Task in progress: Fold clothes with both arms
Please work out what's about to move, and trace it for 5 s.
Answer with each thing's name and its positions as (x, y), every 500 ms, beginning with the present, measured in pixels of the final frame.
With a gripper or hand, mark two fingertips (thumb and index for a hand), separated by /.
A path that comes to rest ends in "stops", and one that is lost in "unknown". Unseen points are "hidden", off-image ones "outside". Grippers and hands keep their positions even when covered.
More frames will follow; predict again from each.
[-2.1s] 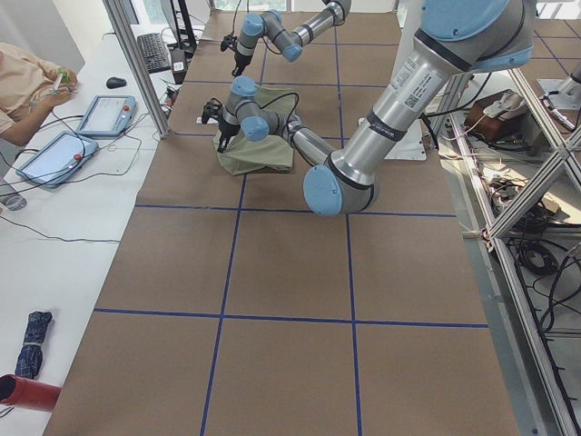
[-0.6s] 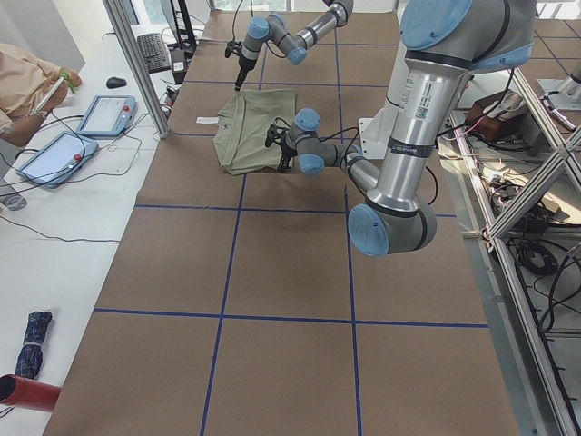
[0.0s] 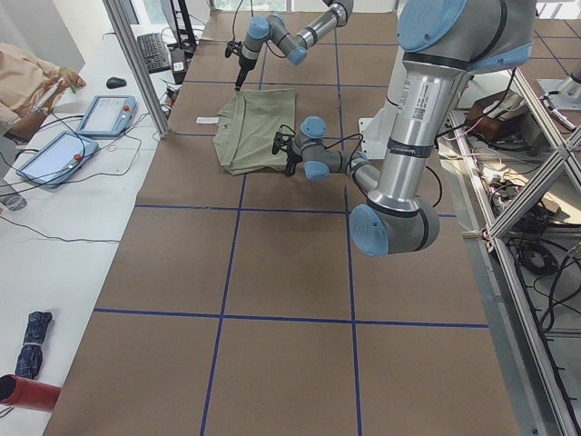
olive green shirt: (258, 131) (258, 131) (253, 136) (247, 144) (234, 160) (231, 163) stops
hand on the left: (62, 84)/(67, 83) (62, 85)/(67, 83) (62, 85)/(67, 83) (62, 84)/(67, 83) (62, 84)/(67, 83) (62, 84)/(68, 83) (63, 84)/(68, 83) (67, 84)/(73, 87) (70, 85)/(76, 89) stops
robot's left gripper: (286, 174)/(288, 162) (287, 169)/(287, 168) (278, 172)/(278, 172) (222, 195)/(222, 194) (181, 201)/(181, 200) (178, 197)/(183, 191) (188, 192)/(201, 176) (192, 192)/(204, 175) stops
robot's right gripper: (238, 91)/(243, 80) (238, 91)/(243, 80) (238, 91)/(243, 80) (238, 91)/(243, 80) (238, 92)/(243, 81) (237, 97)/(243, 88) (239, 116)/(245, 110) (250, 129)/(255, 124) (255, 133)/(260, 127) (257, 132)/(260, 129) (261, 125)/(261, 125)

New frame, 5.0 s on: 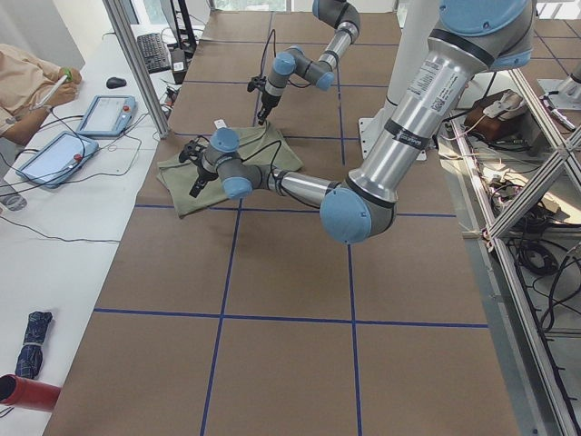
olive green shirt: (228, 165) (228, 165) (228, 165) (228, 165) (228, 165) (228, 165) (234, 163) (241, 160) (252, 156) (268, 149) (271, 148)
reacher stick with green handle: (36, 103) (54, 95) (70, 87) stops
hand on the left: (72, 84)/(77, 89) (36, 70)/(38, 69) (3, 56)/(0, 51) (3, 58)/(0, 53) (3, 59)/(0, 53) (3, 58)/(0, 53) (3, 58)/(0, 53) (4, 59)/(0, 54) (17, 64)/(13, 59) (44, 74)/(39, 68) (59, 81)/(60, 79)
robot's right gripper: (261, 125)/(261, 125) (263, 123)/(264, 123) (261, 127)/(264, 123) (260, 128)/(263, 125) (261, 130)/(263, 126) (261, 130)/(263, 127) (262, 129)/(263, 128) (267, 125)/(267, 125) (306, 115)/(306, 115) (318, 114)/(318, 114) (306, 113)/(308, 104)

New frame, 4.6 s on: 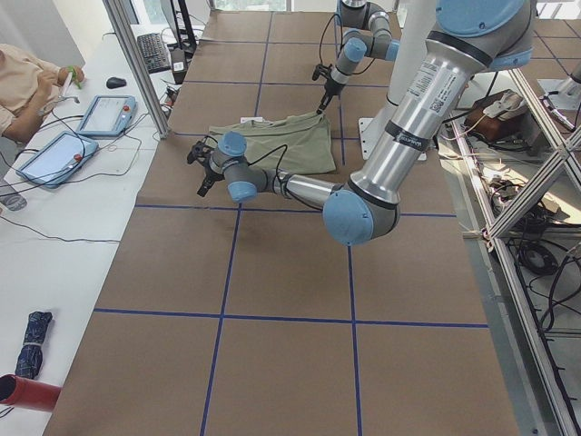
reacher stick with green handle: (66, 90) (67, 90) (69, 91) (75, 94) (81, 97) (86, 99) stops
hand on the left: (49, 76)/(45, 70) (61, 82)/(63, 81) (70, 85)/(76, 89) stops
robot's right gripper: (317, 114)/(317, 113) (303, 115)/(304, 105) (301, 127)/(299, 113) (307, 130)/(303, 119) (312, 132)/(308, 123) (316, 133)/(312, 125) (315, 129)/(314, 127) (314, 127)/(314, 126) (315, 117)/(315, 117) (320, 118)/(319, 116) (299, 119)/(297, 107)

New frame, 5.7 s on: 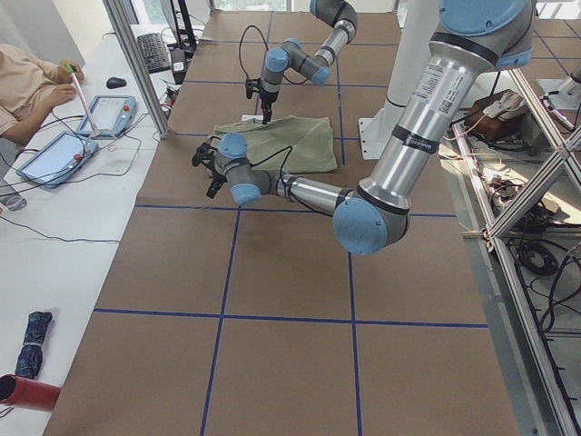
reacher stick with green handle: (85, 104) (87, 105) (89, 108) (92, 115) (94, 122) stops
robot's left gripper: (213, 194)/(224, 176) (213, 195)/(224, 176) (213, 195)/(225, 176) (213, 194)/(225, 176) (213, 193)/(224, 174) (215, 188)/(225, 169) (216, 187)/(227, 168) (216, 182)/(226, 163) stops
robot's right gripper: (264, 125)/(263, 110) (266, 128)/(264, 113) (265, 127)/(263, 112) (257, 115)/(255, 100) (252, 113)/(250, 99) (249, 112)/(247, 98) (242, 104)/(242, 91) (240, 105)/(241, 91) (237, 119)/(238, 104) (239, 129)/(240, 113) (239, 129)/(238, 112)

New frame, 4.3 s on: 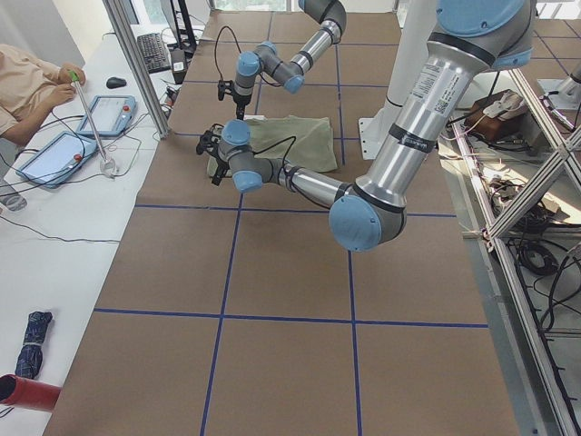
robot's left gripper: (218, 182)/(228, 163) (218, 182)/(228, 163) (218, 182)/(228, 163) (219, 175)/(229, 156) (240, 153)/(247, 133) (283, 149)/(282, 127) (317, 159)/(311, 139) (329, 169)/(323, 151) (338, 172)/(332, 154) stops
robot's right gripper: (239, 128)/(239, 112) (240, 130)/(239, 113) (232, 121)/(231, 104) (224, 108)/(224, 92) (240, 103)/(243, 91) (274, 101)/(279, 94) (297, 100)/(303, 96) (300, 101)/(307, 97) stops

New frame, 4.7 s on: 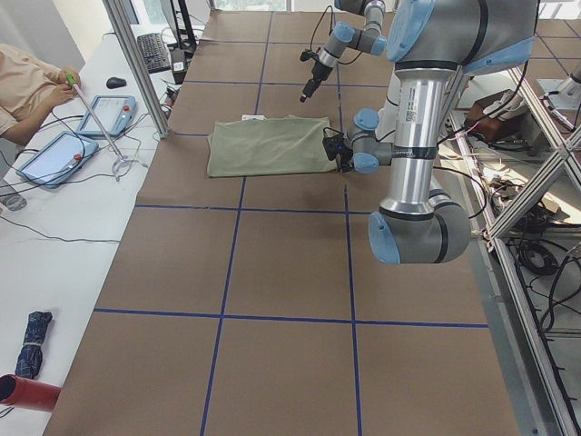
robot's left gripper: (339, 171)/(333, 157) (336, 168)/(331, 154) (335, 169)/(329, 155) (335, 171)/(329, 157) (332, 167)/(331, 163) (330, 163)/(330, 163) stops
robot's right gripper: (301, 103)/(308, 98) (302, 103)/(308, 98) (302, 103)/(308, 99) (302, 103)/(308, 99) (304, 104)/(310, 100) (310, 111)/(318, 106) (315, 119)/(323, 113) (315, 126)/(324, 119) (317, 128)/(325, 121) (318, 128)/(324, 123) (319, 127)/(320, 126)

